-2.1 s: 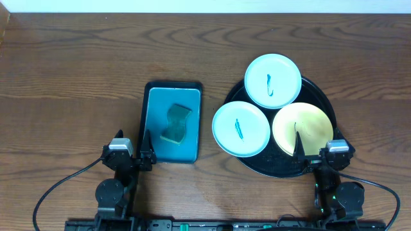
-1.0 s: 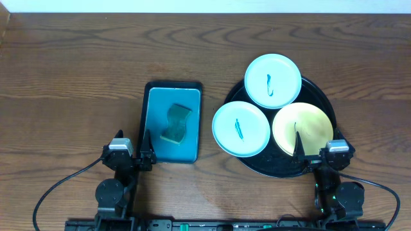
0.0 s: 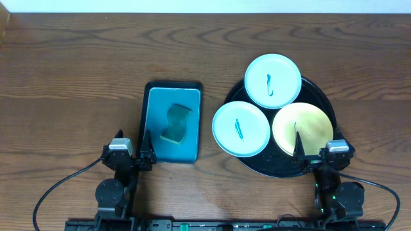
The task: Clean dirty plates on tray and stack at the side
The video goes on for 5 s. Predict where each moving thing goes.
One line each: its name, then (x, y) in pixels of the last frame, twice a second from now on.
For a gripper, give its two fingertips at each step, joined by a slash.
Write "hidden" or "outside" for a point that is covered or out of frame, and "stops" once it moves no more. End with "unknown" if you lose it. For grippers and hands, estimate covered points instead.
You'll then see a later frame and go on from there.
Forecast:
robot's left gripper: (126, 127)/(152, 129) (126, 127)/(152, 129) (128, 131)/(152, 132) (128, 135)/(153, 135) (130, 134)/(155, 132) (125, 120)/(159, 118) (146, 102)/(176, 102) (165, 109)/(191, 113) (173, 116)/(192, 119) (174, 115)/(190, 119) (175, 113)/(190, 116)

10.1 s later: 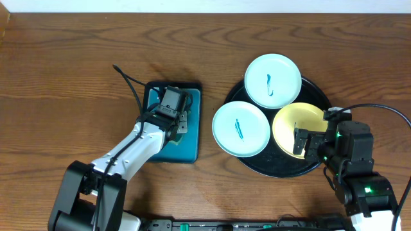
green and yellow sponge: (175, 124) (175, 124) (176, 120) (176, 120) (175, 123) (175, 126) (175, 124) (174, 115) (172, 113) (169, 111) (167, 110)
robot's left gripper: (171, 114)/(184, 114) (176, 117)/(184, 117) (180, 114)/(182, 114) (181, 114)/(183, 114) (181, 116)/(183, 116) (178, 116)/(179, 116) (182, 115)/(183, 115) (173, 103)/(175, 103) (165, 100)/(166, 100) stops

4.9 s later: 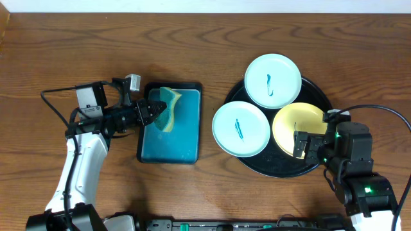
green and yellow sponge: (167, 110) (167, 110) (169, 112) (178, 121) (187, 130) (194, 129) (199, 128) stops
rectangular tray of blue water: (170, 123) (170, 123) (170, 123) (170, 123) (170, 123) (176, 122) (183, 122) stops
robot's left gripper: (166, 100)/(167, 100) (166, 100)/(167, 100) (165, 100)/(166, 100) (179, 111)/(181, 111) (192, 123)/(193, 123) (201, 119)/(203, 119) (205, 121)/(207, 121) (203, 115)/(204, 115) stops
robot's right gripper: (296, 133)/(329, 137) (296, 133)/(329, 137) (296, 133)/(329, 137) (296, 133)/(329, 137) (296, 133)/(329, 137) (296, 133)/(329, 137) (295, 134)/(328, 137) (283, 138)/(313, 140) (269, 142)/(291, 144) (261, 146)/(276, 151) (259, 147)/(267, 150)

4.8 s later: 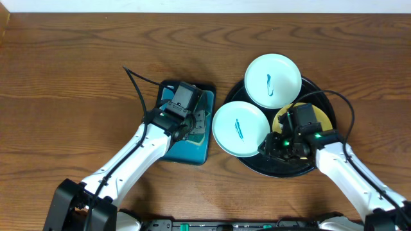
green and yellow sponge: (197, 126) (197, 126) (197, 125) (201, 118) (203, 116) (208, 112) (235, 114) (248, 125) (248, 131) (242, 131) (252, 140)
light blue plate: (241, 129) (241, 129) (238, 135) (242, 135) (244, 131) (249, 127) (253, 128) (247, 136) (241, 141) stops
yellow plate: (302, 131) (302, 131) (302, 131) (304, 130) (304, 129) (307, 126) (310, 123) stops
robot's left gripper: (202, 117)/(204, 117) (202, 117)/(204, 117) (202, 116)/(204, 116) (205, 105)/(207, 105) (209, 106)/(211, 107) (214, 104)/(215, 104) (242, 105)/(244, 105) (261, 122)/(262, 122) (255, 127)/(257, 127) (243, 122)/(244, 122) (260, 134)/(262, 135)
robot's right gripper: (259, 149)/(270, 153) (258, 147)/(265, 150) (262, 148)/(262, 148) (270, 142)/(270, 142) (271, 141)/(271, 141) (279, 130)/(279, 130) (282, 136)/(282, 136) (273, 141)/(273, 141) (269, 146)/(269, 146) stops

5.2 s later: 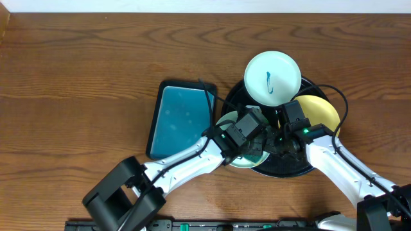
green and yellow sponge: (256, 144) (243, 135) (238, 130) (245, 140) (243, 139) (228, 125) (204, 117) (178, 118) (178, 121) stops
robot's left gripper: (264, 139)/(265, 140) (244, 130)/(246, 130) (243, 127)/(245, 127) (262, 144)/(263, 145) (251, 135)/(252, 136) (235, 112)/(237, 112) (206, 107)/(207, 107) (182, 108)/(184, 108) (182, 113)/(184, 113) stops
robot's right gripper: (270, 147)/(270, 147) (269, 146)/(269, 146) (271, 147)/(271, 147) (271, 147)/(271, 147) (270, 147)/(270, 147) (270, 147)/(270, 147) (271, 147)/(271, 147) (270, 143)/(270, 143) (283, 126)/(283, 126) (267, 136)/(277, 138) (262, 147)/(269, 149)

